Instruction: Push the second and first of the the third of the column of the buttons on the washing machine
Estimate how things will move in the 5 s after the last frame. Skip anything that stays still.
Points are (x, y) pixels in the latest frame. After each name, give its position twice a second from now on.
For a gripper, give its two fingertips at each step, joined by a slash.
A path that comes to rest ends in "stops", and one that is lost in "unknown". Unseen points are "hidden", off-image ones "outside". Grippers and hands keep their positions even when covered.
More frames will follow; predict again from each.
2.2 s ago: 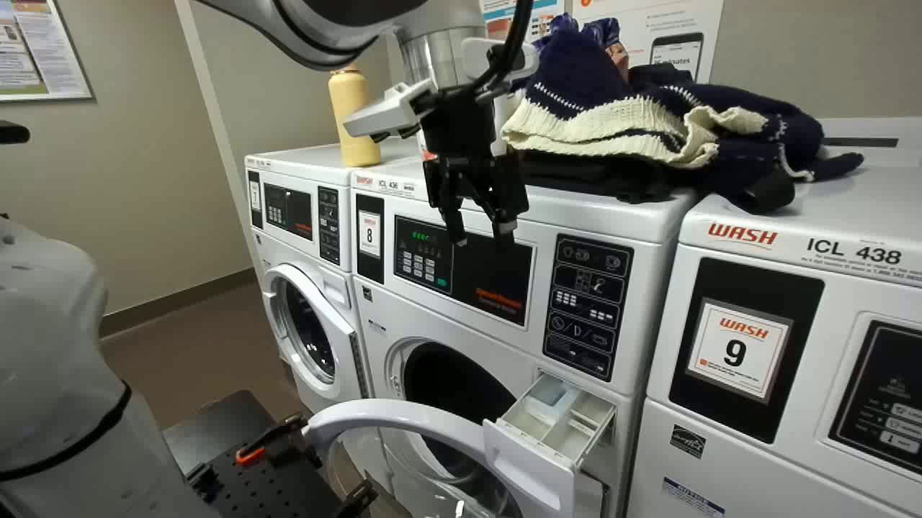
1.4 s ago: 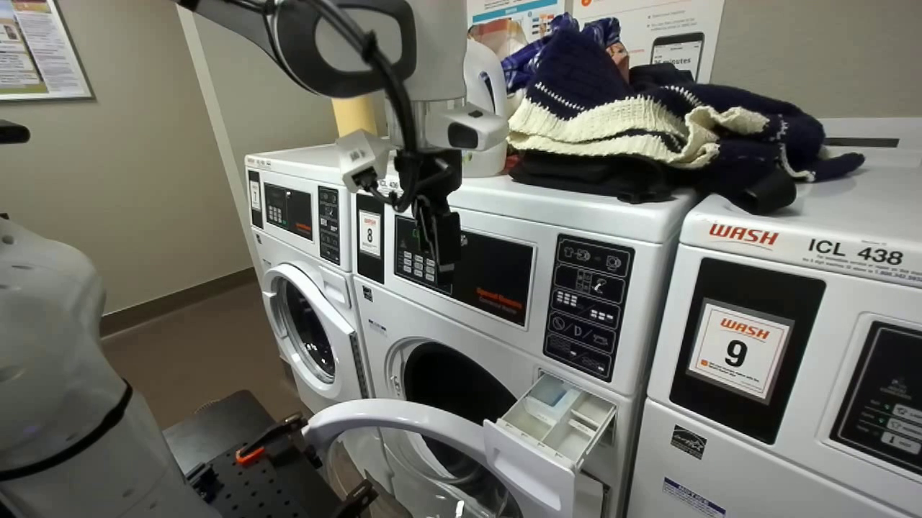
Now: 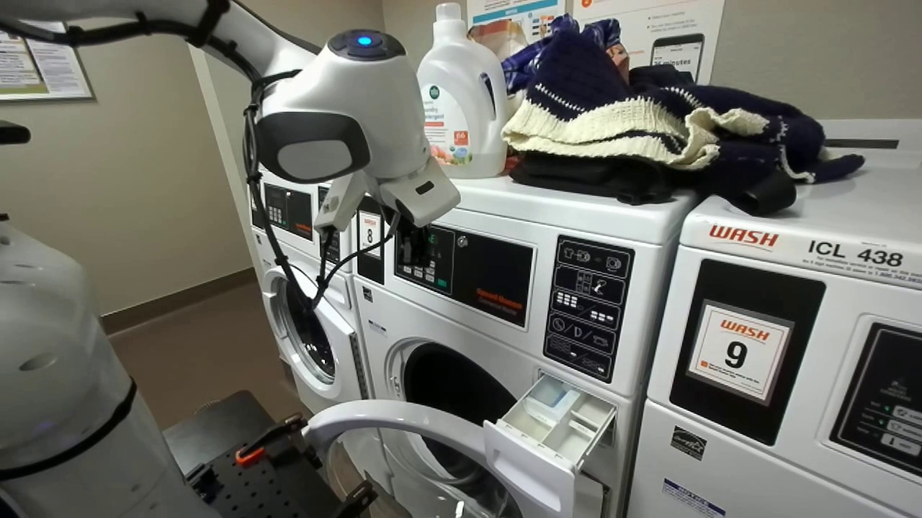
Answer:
gripper: (425, 265)/(425, 264) (416, 264)/(416, 263) (412, 267)/(412, 267) (416, 265)/(417, 264) (420, 267)/(421, 266) (414, 275)/(414, 274) stops

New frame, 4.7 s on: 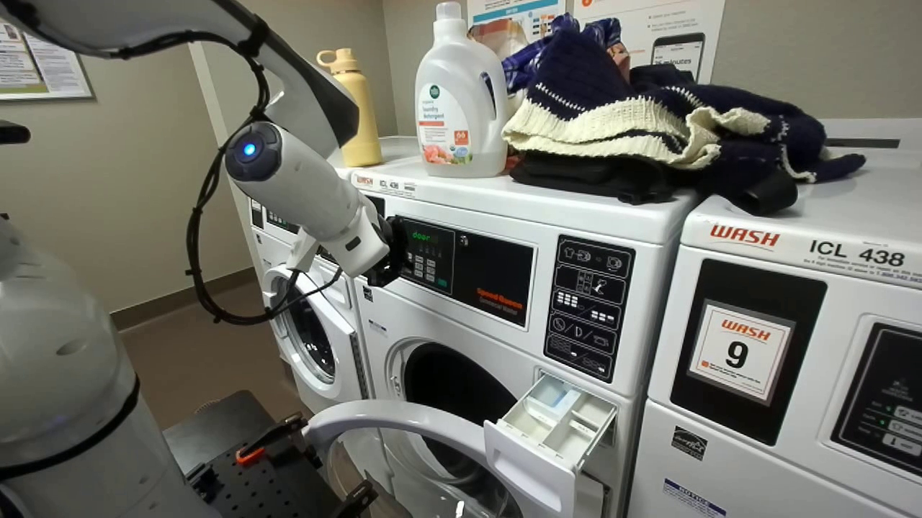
gripper: (408, 271)/(408, 271) (410, 272)/(410, 271) (411, 267)/(412, 266) (415, 269)/(416, 268) (425, 270)/(425, 269) (427, 271)/(428, 271) (427, 272)/(428, 271) (427, 273)/(428, 272) (424, 278)/(424, 278) (420, 269)/(420, 268) (422, 269)/(422, 268)

